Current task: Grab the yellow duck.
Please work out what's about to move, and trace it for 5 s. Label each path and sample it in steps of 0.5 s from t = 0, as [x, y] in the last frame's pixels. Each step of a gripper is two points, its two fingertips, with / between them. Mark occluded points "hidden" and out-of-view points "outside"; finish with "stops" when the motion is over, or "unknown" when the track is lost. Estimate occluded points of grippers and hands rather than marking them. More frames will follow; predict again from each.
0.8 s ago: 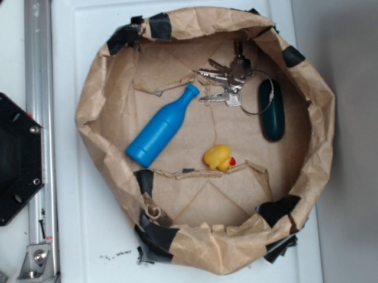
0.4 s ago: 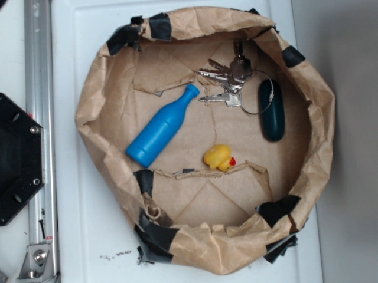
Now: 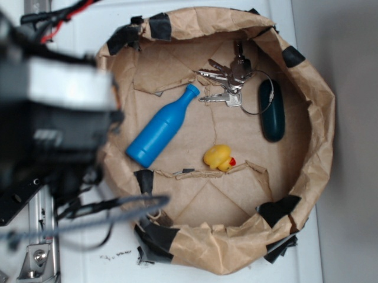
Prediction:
yellow rubber duck: [219, 158] [219, 158] [219, 158] [224, 175] [217, 186] [217, 186] [218, 188] [220, 192] [211, 210] [195, 221] [191, 221]
robot's right gripper: [52, 69]/[73, 145] [131, 72]/[173, 123] [174, 83]/[208, 126] [195, 99]/[228, 141] [190, 102]/[223, 149] [194, 111]/[226, 159] [201, 123]/[230, 168] [203, 154]/[228, 200] [194, 184]/[215, 233] [181, 191]/[203, 242] [177, 157]/[214, 201]

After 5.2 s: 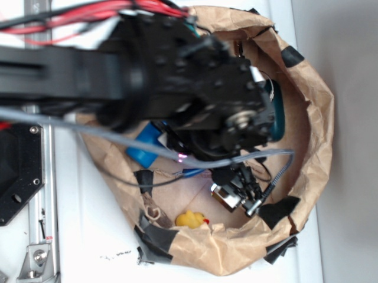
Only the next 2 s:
yellow rubber duck: [191, 221] [191, 221] [190, 221] [176, 206] [167, 198]
robot's right gripper: [183, 163]/[221, 204] [176, 193]/[216, 232] [172, 216]/[206, 249] [170, 219]/[194, 241] [169, 141]/[190, 170]

